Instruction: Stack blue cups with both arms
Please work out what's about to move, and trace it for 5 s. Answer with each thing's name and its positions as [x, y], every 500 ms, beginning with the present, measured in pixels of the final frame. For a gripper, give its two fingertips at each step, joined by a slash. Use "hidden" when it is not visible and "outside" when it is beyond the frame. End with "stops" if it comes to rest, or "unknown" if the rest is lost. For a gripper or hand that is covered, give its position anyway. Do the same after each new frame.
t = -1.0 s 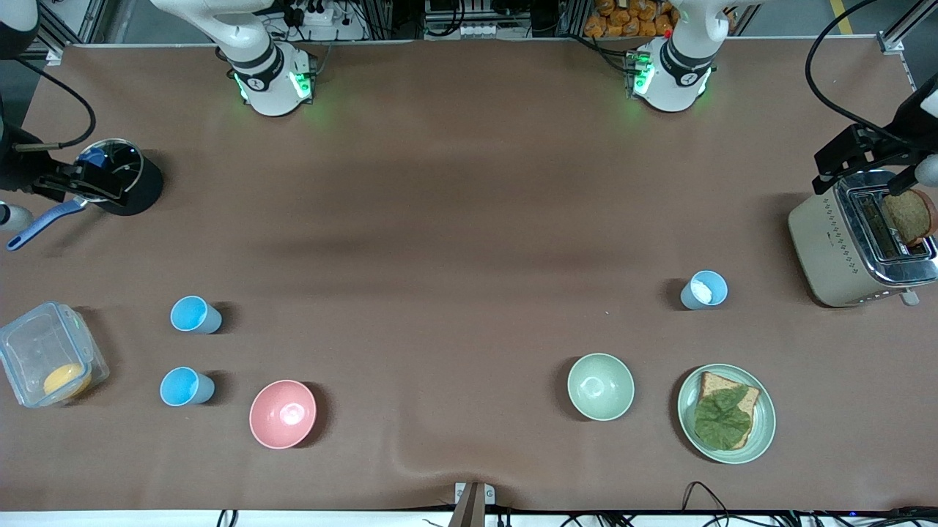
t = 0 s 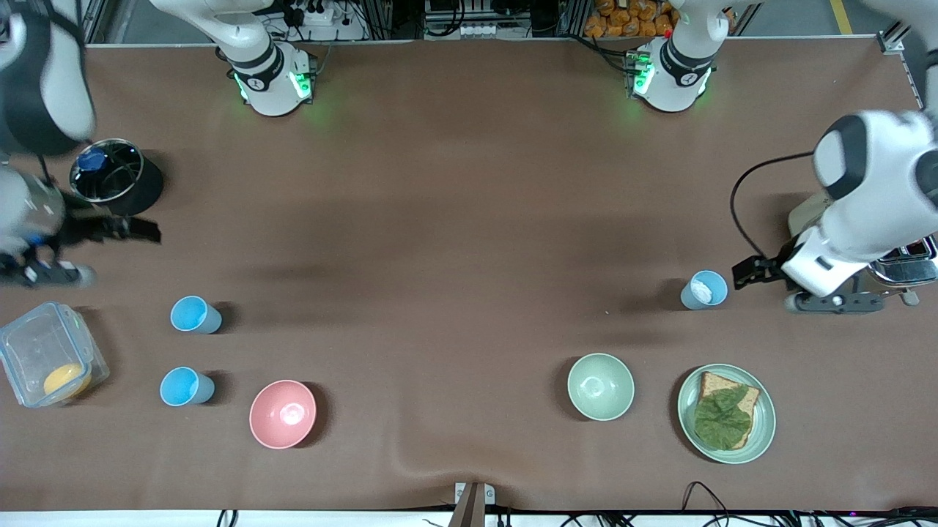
blue cup: [195, 315] [195, 315] [195, 315] [194, 314] [189, 313] [176, 278] [196, 248] [267, 239] [342, 230] [422, 224] [462, 225]
pale blue cup: [703, 290] [703, 290] [704, 290] [706, 290] [674, 294] [567, 260] [487, 235] [470, 238] [462, 239] stops
robot's left gripper: [737, 286]/[785, 287] [724, 293]/[766, 293] [709, 292]/[747, 292] [715, 293]/[726, 293] [696, 297]/[698, 297] [567, 266]/[568, 266] [487, 224]/[489, 223] [466, 238]/[482, 235] [509, 259]/[553, 245] [653, 269]/[709, 258] [705, 250]/[766, 243]
robot's right gripper: [109, 238]/[161, 239] [129, 289]/[174, 286] [144, 320]/[186, 317] [172, 314]/[190, 314] [177, 313]/[178, 313] [174, 291]/[176, 291] [161, 237]/[163, 237] [257, 238]/[260, 237] [334, 233]/[336, 233] [415, 221]/[417, 221] [447, 217]/[448, 218]

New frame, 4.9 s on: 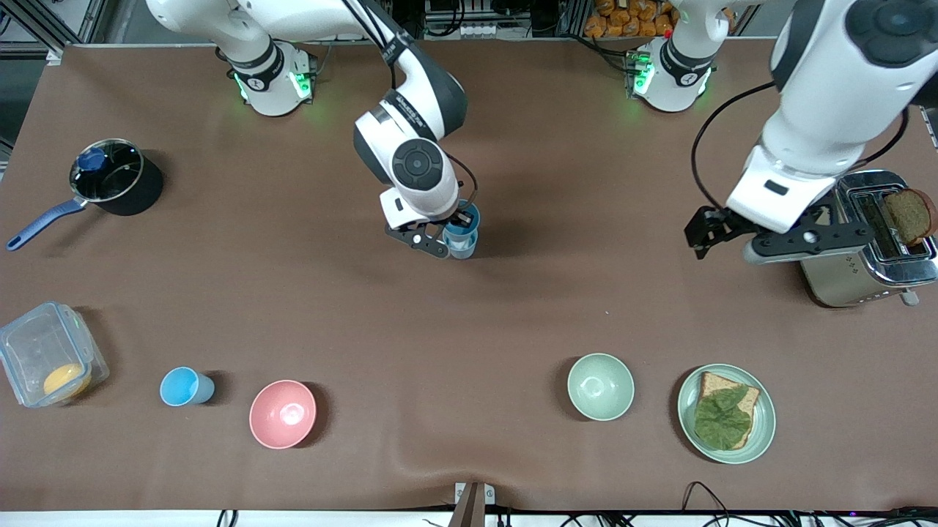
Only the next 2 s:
robot's left gripper: [699, 256]/[759, 249] [716, 231]/[777, 225] [752, 216]/[815, 212] [766, 209]/[830, 204] [769, 208]/[834, 204]
robot's right gripper: [446, 216]/[448, 217] [445, 220]/[447, 220] [437, 218]/[453, 225] [360, 244]/[402, 258] [198, 258]/[247, 262]

